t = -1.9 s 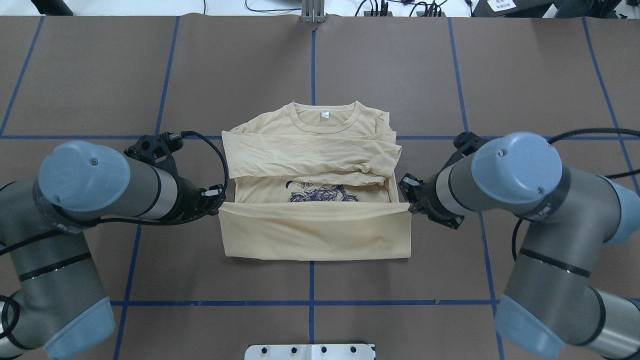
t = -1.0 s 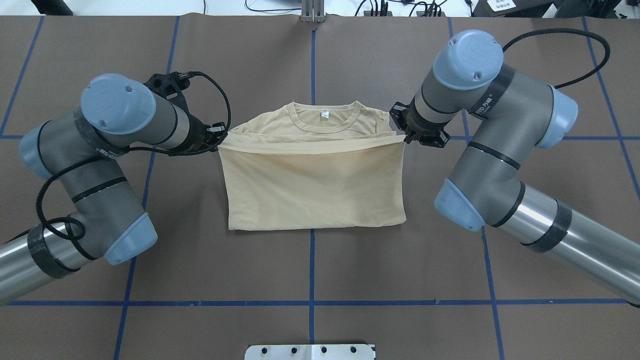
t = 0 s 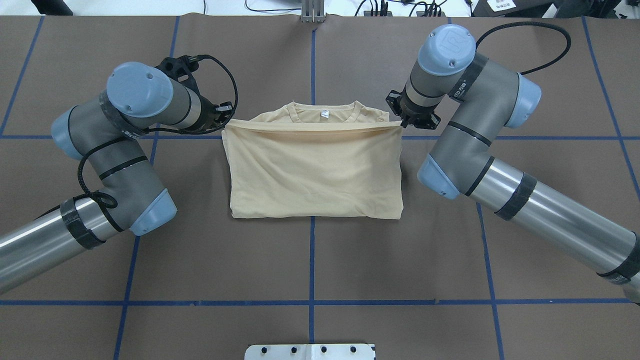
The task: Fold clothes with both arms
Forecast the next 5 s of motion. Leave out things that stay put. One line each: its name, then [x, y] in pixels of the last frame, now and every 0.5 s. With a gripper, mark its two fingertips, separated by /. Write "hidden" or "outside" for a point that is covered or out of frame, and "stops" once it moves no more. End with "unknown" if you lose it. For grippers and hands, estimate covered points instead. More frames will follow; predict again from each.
robot's left gripper: [221, 125]/[221, 125] [222, 123]/[223, 123] [222, 123]/[223, 123] [219, 120]/[230, 116] [208, 118]/[240, 105] [205, 120]/[237, 107] stops
robot's right gripper: [405, 125]/[405, 125] [404, 122]/[404, 122] [398, 119]/[404, 122] [387, 109]/[412, 124] [387, 123]/[419, 143] [376, 161]/[404, 187] [372, 179]/[397, 206] [378, 185]/[401, 210] [378, 189]/[402, 214] [379, 193]/[402, 216] [388, 202]/[394, 209]

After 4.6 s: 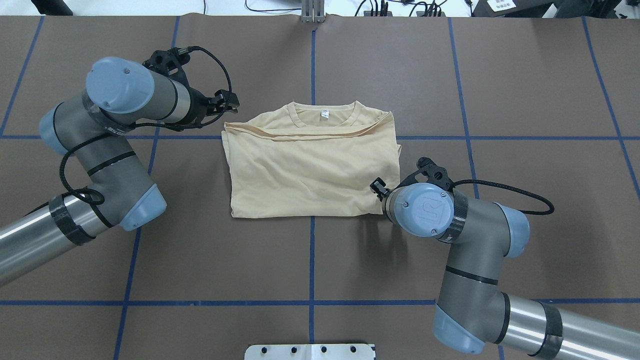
cream long-sleeve shirt: [313, 163] [314, 164] [324, 181] [340, 215] [346, 231] stops
robot's left gripper: [202, 123]/[234, 110] [202, 123]/[235, 110] [204, 123]/[237, 109] [203, 128]/[236, 114] [215, 174]/[249, 156] [210, 221]/[244, 203] [226, 243]/[258, 228] [235, 238]/[260, 226] [240, 236]/[257, 228] [244, 234]/[257, 228] [252, 228]/[252, 228]
robot's right gripper: [381, 195]/[401, 215] [391, 207]/[392, 207] [397, 235]/[398, 236] [387, 304]/[388, 305] [385, 323]/[404, 341] [389, 250]/[421, 285] [391, 194]/[425, 222] stops

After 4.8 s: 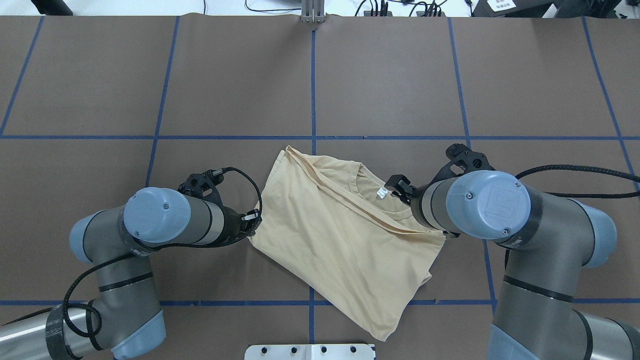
cream long-sleeve shirt: [346, 231] [342, 227] [336, 217] [327, 200] [321, 189] [315, 178] stops
robot's left gripper: [251, 231]/[253, 230] [249, 215]/[249, 215] [253, 161]/[253, 161] [277, 106]/[277, 106] [271, 83]/[280, 78] [227, 90]/[258, 74] [213, 99]/[246, 83] stops
robot's right gripper: [395, 193]/[429, 220] [396, 193]/[429, 220] [397, 194]/[431, 220] [395, 193]/[429, 220] [392, 197]/[425, 224] [370, 228]/[402, 256] [355, 246]/[380, 278] [350, 238]/[373, 270] [345, 234]/[369, 263] [348, 232]/[368, 257] [350, 234]/[367, 256]

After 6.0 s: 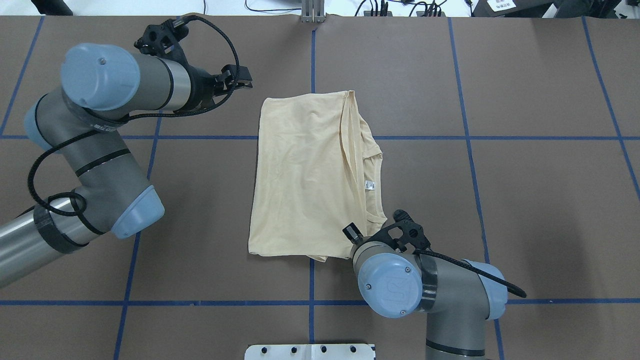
cream long-sleeve shirt: [315, 177] [319, 184] [322, 190] [325, 195] [325, 195] [325, 195] [325, 195] [325, 195] [326, 197] [334, 221] [334, 217]
robot's left gripper: [215, 102]/[249, 85] [222, 155]/[254, 136] [240, 232]/[273, 211] [242, 266]/[273, 245] [245, 271]/[275, 251] [253, 275]/[278, 257] [262, 278]/[276, 268] [268, 276]/[271, 273] [270, 277]/[271, 277] [275, 298]/[276, 298] [271, 276]/[272, 276]
robot's right gripper: [361, 244]/[362, 246] [371, 259]/[372, 261] [374, 262]/[375, 264] [374, 263]/[375, 264] [374, 263]/[376, 265] [374, 263]/[376, 265] [375, 263]/[376, 264] [375, 262]/[376, 264] [378, 262]/[380, 264] [391, 279]/[393, 281] [394, 252]/[395, 254]

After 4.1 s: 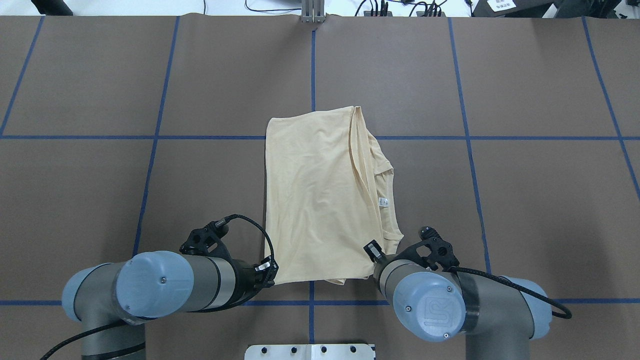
cream long-sleeve shirt: [327, 198] [335, 227] [334, 213] [334, 202] [335, 196] [334, 189] stops
robot's left gripper: [271, 281]/[271, 281] [276, 300]/[277, 300] [270, 261]/[270, 261] [270, 202]/[270, 202] [270, 169]/[270, 169] [260, 157]/[265, 153] [236, 136]/[261, 118] [199, 137]/[232, 121] [118, 149]/[155, 145] outside/[6, 166] outside
robot's right gripper: [380, 263]/[381, 265] [394, 282]/[395, 285] [390, 237]/[391, 239] [386, 188]/[387, 190] [380, 167]/[382, 169] [363, 129]/[369, 134] [377, 61]/[403, 87] [430, 60]/[462, 82] [513, 74]/[549, 86] [604, 97]/outside outside

